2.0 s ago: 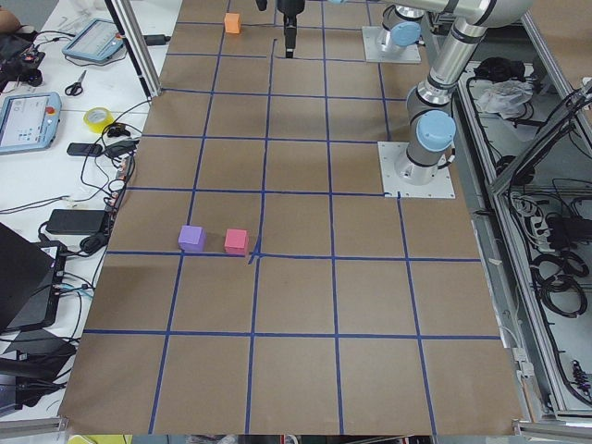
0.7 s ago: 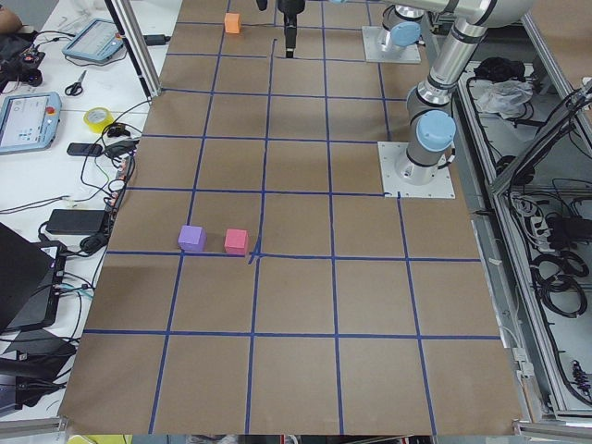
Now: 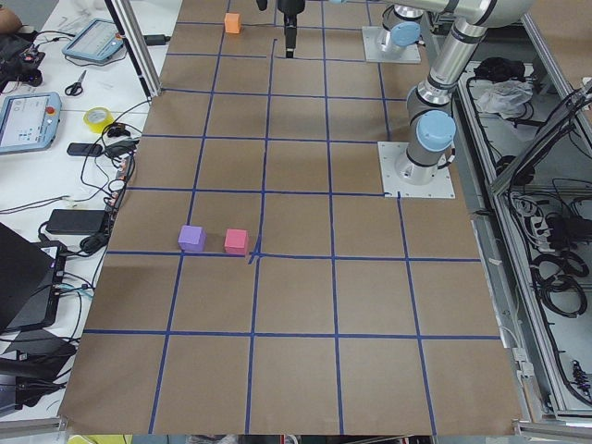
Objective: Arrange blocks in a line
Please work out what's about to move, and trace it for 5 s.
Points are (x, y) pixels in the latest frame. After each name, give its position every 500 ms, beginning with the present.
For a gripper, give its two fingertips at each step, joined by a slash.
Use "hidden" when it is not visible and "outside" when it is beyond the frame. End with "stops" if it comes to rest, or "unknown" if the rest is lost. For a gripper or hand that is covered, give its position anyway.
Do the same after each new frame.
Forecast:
orange block: (232, 23) (232, 23) (232, 23) (232, 23) (232, 23) (230, 24) (226, 27) (221, 30) (226, 49) (232, 70) (237, 90)
robot's right gripper: outside outside outside (227, 13)/(230, 2) (230, 24)/(233, 14) (232, 30)/(235, 22) (227, 24)/(229, 18) (221, 42)/(221, 35) (229, 76)/(230, 68) (237, 98)/(238, 90) (238, 101)/(238, 92)

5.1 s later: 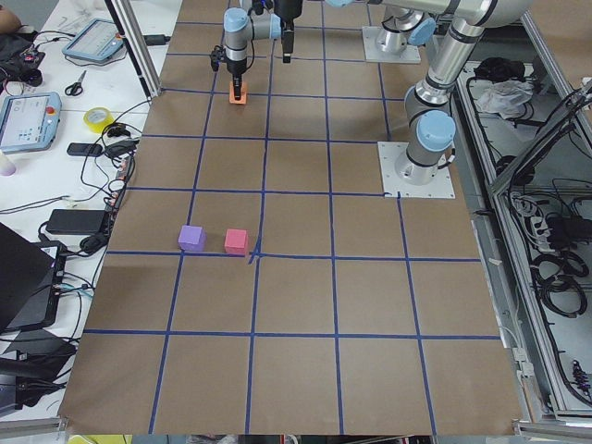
robot's left gripper: (286, 64)/(284, 47) (288, 61)/(287, 44) (291, 60)/(290, 42) (295, 58)/(293, 41) (296, 60)/(295, 42) (297, 61)/(295, 44) (279, 61)/(278, 43) (269, 66)/(268, 47) (248, 81)/(247, 63) (236, 88)/(237, 71) (228, 87)/(229, 71)
robot's right gripper: (238, 100)/(238, 92) (238, 100)/(238, 91) (238, 100)/(239, 92) (236, 98)/(237, 83) (233, 57)/(237, 45) (240, 9)/outside outside outside stops

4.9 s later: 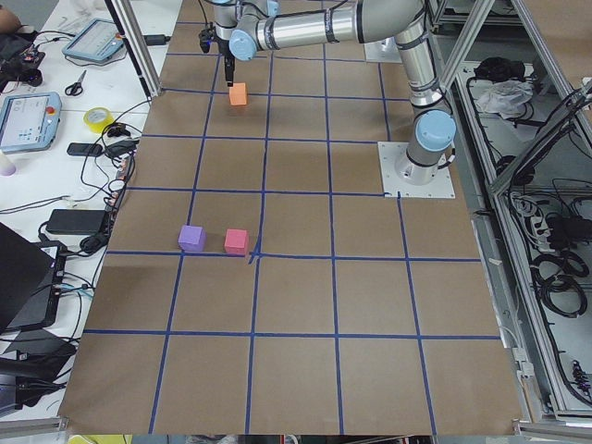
orange block: (238, 93) (238, 93) (238, 93) (239, 93) (241, 92) (243, 92) (241, 92) (230, 111) (219, 145) (216, 181) (213, 217)
robot's left gripper: (229, 87)/(230, 71) (225, 91)/(225, 76) (228, 100)/(229, 85) (233, 105)/(234, 91) (236, 105)/(237, 94) (239, 100)/(239, 92) (238, 101)/(237, 93) (224, 119)/(222, 109) (215, 153)/(215, 143) (212, 195)/(215, 183) (207, 228)/(211, 214)

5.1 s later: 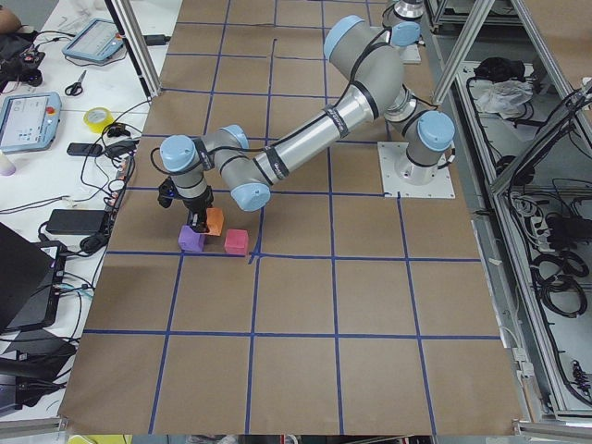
orange block: (213, 221) (212, 225) (211, 230) (212, 233) (215, 236) (216, 238) stops
robot's left gripper: (207, 230)/(210, 216) (205, 236)/(210, 222) (205, 239)/(209, 225) (205, 242)/(208, 228) (210, 245)/(213, 231) (211, 247)/(215, 234) (212, 249)/(215, 236) (213, 252)/(216, 238) stops

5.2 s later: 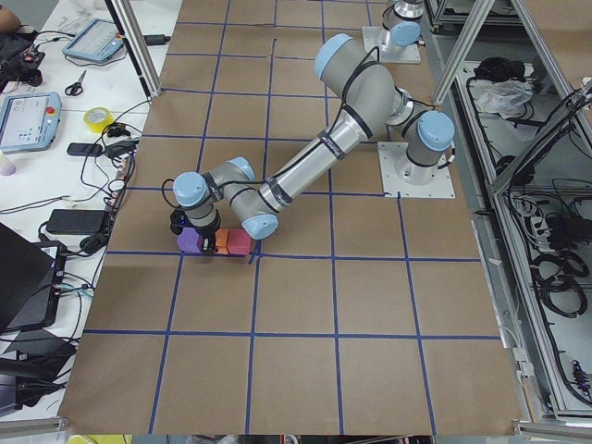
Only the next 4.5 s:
robot's left gripper: (215, 251)/(218, 237) (214, 251)/(217, 237) (213, 253)/(218, 229) (214, 219)/(219, 194) (233, 144)/(238, 119) (255, 84)/(255, 62) (262, 60)/(261, 41) (272, 60)/(270, 41) (278, 60)/(275, 41) (279, 61)/(277, 42)

